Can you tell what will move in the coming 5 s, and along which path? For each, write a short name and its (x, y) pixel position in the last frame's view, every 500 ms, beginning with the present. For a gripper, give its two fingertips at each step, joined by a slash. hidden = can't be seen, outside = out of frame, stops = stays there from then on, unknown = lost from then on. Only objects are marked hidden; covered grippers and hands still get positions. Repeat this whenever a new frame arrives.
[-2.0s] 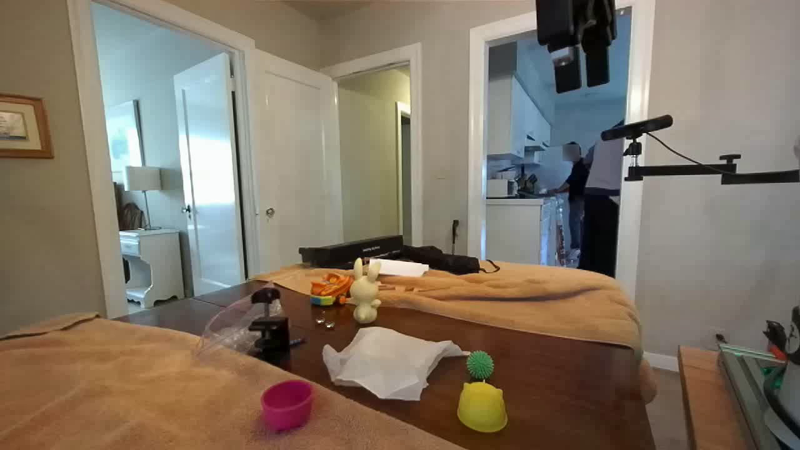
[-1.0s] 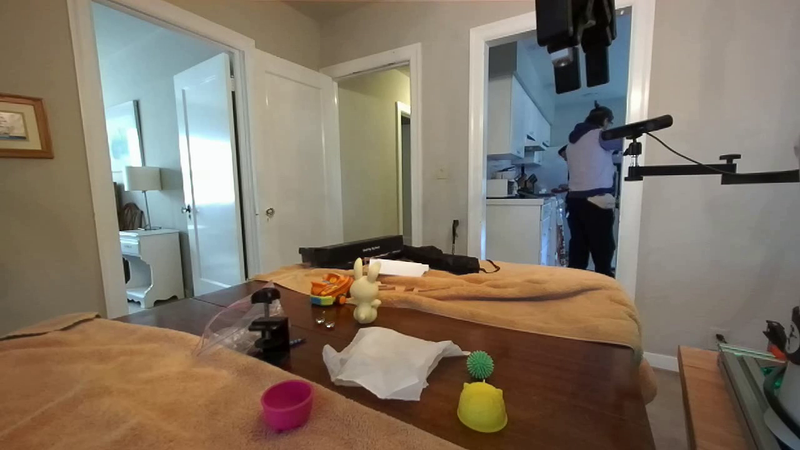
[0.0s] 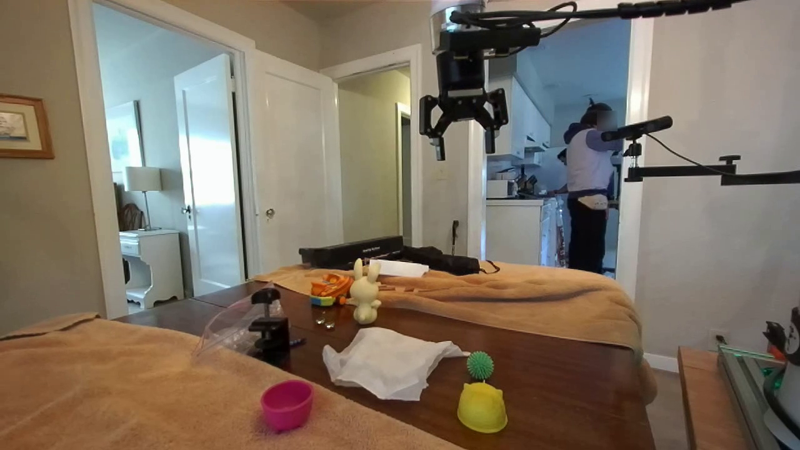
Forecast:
gripper: (488, 153)/(443, 160) (486, 154)/(441, 160) (456, 172)/(413, 174) (408, 194)/(366, 197) (399, 197)/(356, 201) (399, 198)/(356, 202) (360, 213)/(319, 213) (331, 232)/(288, 229) (312, 250)/(267, 246) (298, 267)/(250, 262) (297, 277)/(247, 275)

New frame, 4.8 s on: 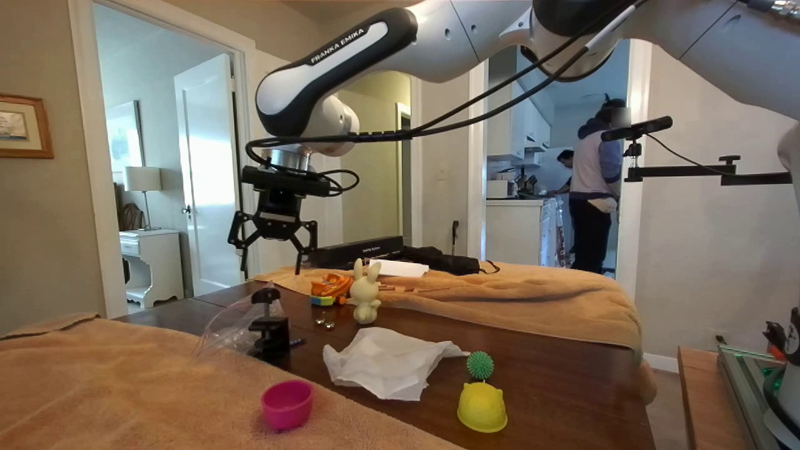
clear plastic bag: (238, 329) (238, 329) (238, 329) (239, 330) (247, 327) (259, 321) (277, 312) (292, 297) (305, 280) (323, 262) (356, 266)
gripper: (296, 274)/(247, 270) (296, 282)/(247, 280) (291, 290)/(241, 289) (284, 300)/(247, 301) (271, 297)/(262, 297) (285, 286)/(284, 286) (303, 272)/(302, 272) (313, 262)/(312, 262) (306, 236)/(305, 236) (327, 208)/(325, 209) (355, 207)/(354, 207)

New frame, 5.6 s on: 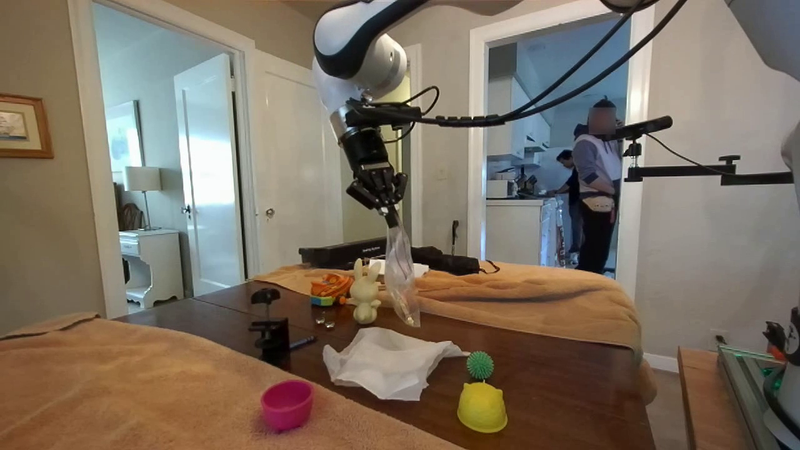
clear plastic bag: (401, 276) (408, 287) (405, 296) stops
gripper: (396, 225)/(395, 226) (409, 239)/(407, 239) (416, 234)/(396, 242) (389, 207)/(356, 214) (368, 208)/(338, 213) (358, 214)/(333, 218) (337, 239)/(325, 244) (332, 251)/(334, 250) (333, 253)/(336, 252) (322, 262)/(331, 263) (304, 292)/(325, 294)

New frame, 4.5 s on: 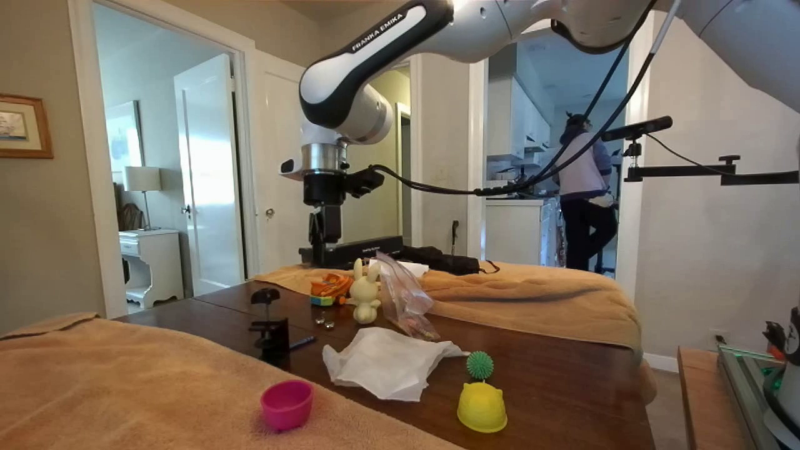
gripper: (320, 264)/(330, 265) (304, 293)/(325, 295) (306, 300)/(331, 302) (300, 312)/(327, 314) (300, 318)/(328, 320) (303, 321)/(332, 324) (299, 330)/(327, 333) (302, 336)/(321, 338) (309, 338)/(312, 339) (307, 336)/(309, 336) (298, 330)/(314, 333)

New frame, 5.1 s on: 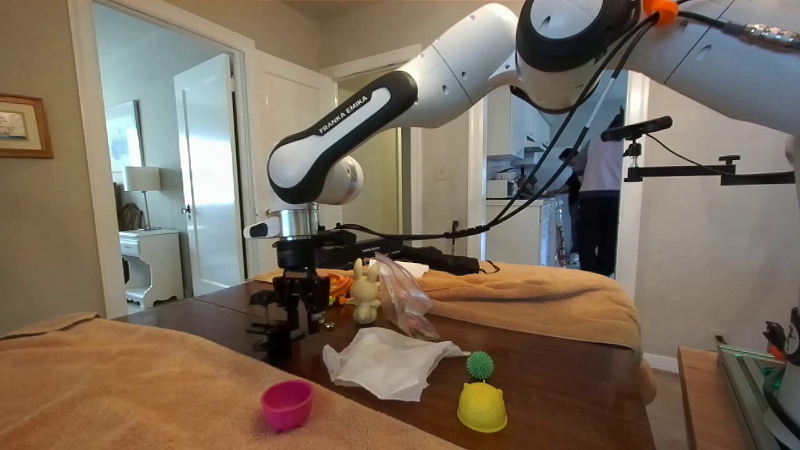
dark blue pen: (286, 341) (272, 340) (263, 335) (251, 330) (239, 324) (226, 319) (215, 314) (203, 309) (192, 304) hidden hidden
gripper: (297, 329)/(315, 332) (294, 327)/(322, 332) (290, 331)/(319, 336) (269, 305)/(293, 314) (256, 259)/(261, 272) (272, 251)/(261, 265) (282, 251)/(257, 265) (285, 252)/(255, 265) (276, 229)/(243, 238) (298, 212)/(261, 219) (314, 208)/(276, 213)

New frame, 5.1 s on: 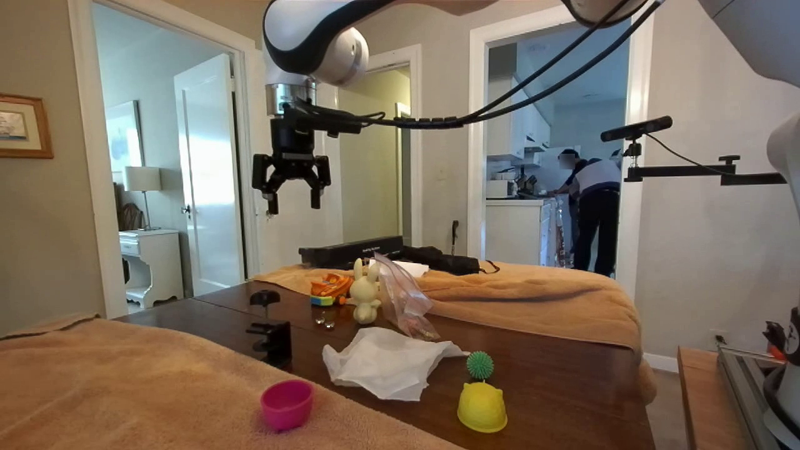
gripper: (315, 208)/(277, 213) (322, 207)/(282, 212) (316, 200)/(281, 201) (318, 201)/(282, 203) (320, 227)/(282, 233) (349, 244)/(312, 256) (391, 248)/(375, 261) (438, 258)/(436, 272) (456, 277)/(457, 294) (462, 280)/(467, 297) (465, 283)/(473, 302)

